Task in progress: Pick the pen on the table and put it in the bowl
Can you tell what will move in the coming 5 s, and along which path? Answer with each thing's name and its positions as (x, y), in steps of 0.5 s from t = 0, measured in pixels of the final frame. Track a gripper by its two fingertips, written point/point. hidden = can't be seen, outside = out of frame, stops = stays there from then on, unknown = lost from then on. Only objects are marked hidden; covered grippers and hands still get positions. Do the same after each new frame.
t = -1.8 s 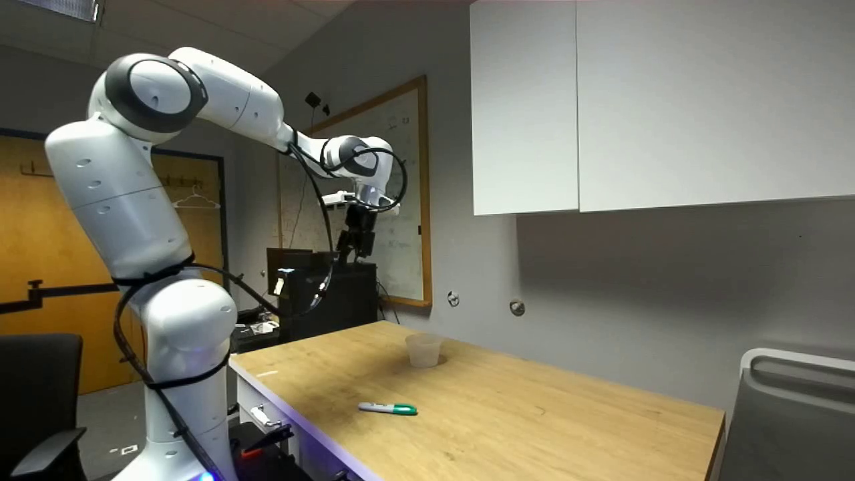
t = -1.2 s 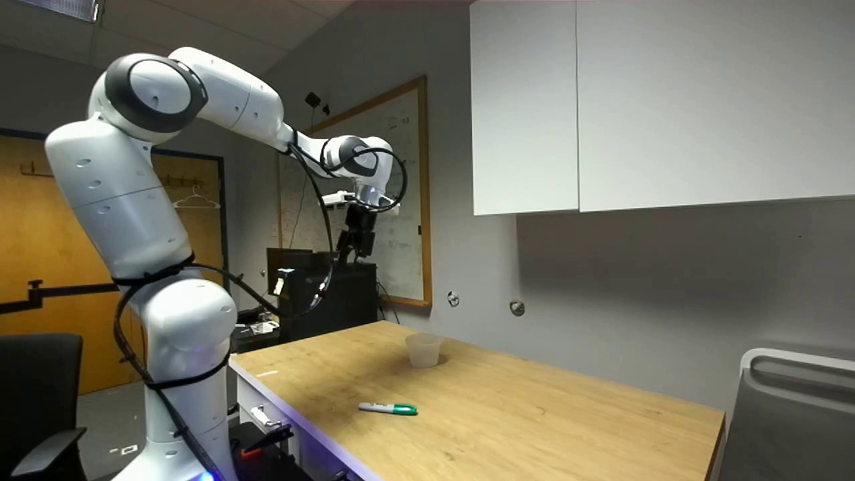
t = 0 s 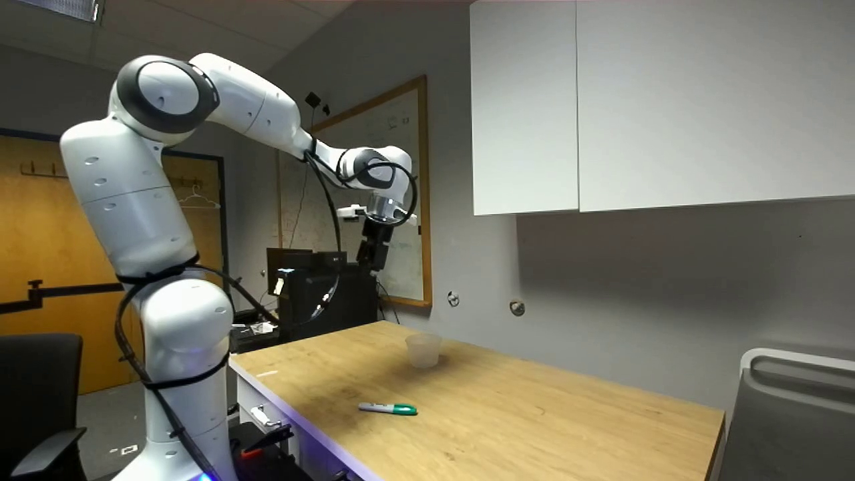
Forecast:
gripper: (370, 283)/(360, 278) (376, 299)/(371, 291) (385, 318)/(385, 310) (386, 343)/(393, 334) (376, 362)/(390, 352) (369, 390)/(389, 379) (358, 413)/(379, 403) (365, 411)/(372, 408) (377, 395)/(377, 395) (371, 390)/(380, 385) (371, 389)/(389, 378)

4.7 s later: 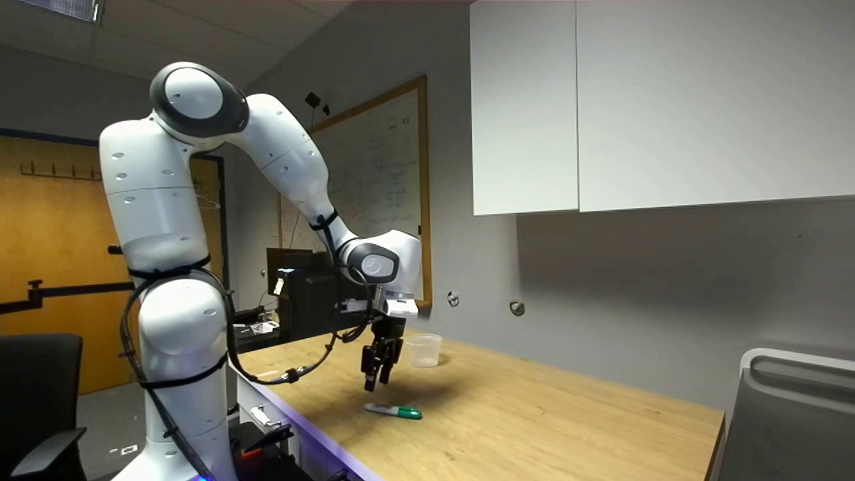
green-capped marker pen: (394, 410) (394, 410) (394, 410) (394, 410) (394, 410) (396, 405) (392, 379) (396, 331) (405, 293) (420, 284) (433, 289)
gripper: (370, 390)/(383, 382) (371, 390)/(390, 380) (376, 398)/(393, 386) (380, 408)/(395, 396) (387, 412)/(392, 407) (387, 411)/(391, 407) (384, 382)/(387, 378) (391, 332)/(394, 329) (402, 292)/(405, 291) (416, 278)/(417, 277) (433, 289)/(433, 289)

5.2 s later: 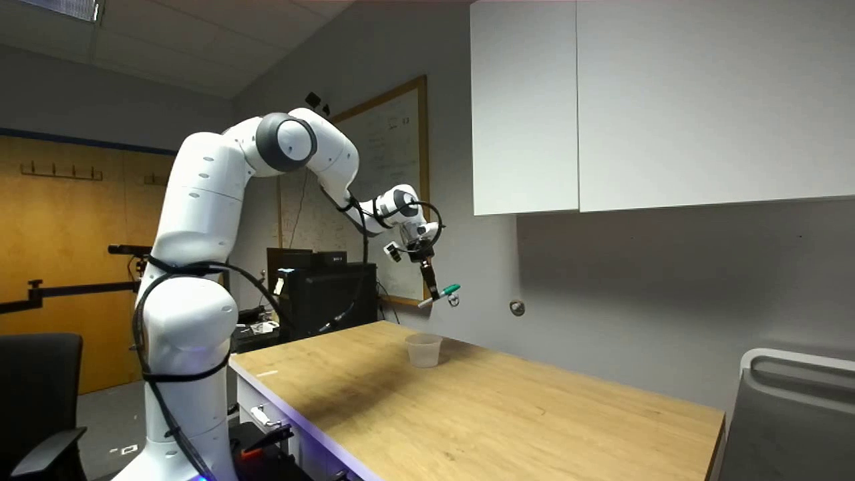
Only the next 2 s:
green-capped marker pen: (438, 295) (438, 309) (436, 320) (437, 329) (432, 341)
gripper: (437, 296)/(437, 296) (434, 310)/(434, 310) (433, 320)/(432, 321) (435, 329)/(435, 330) (435, 333)/(435, 335)

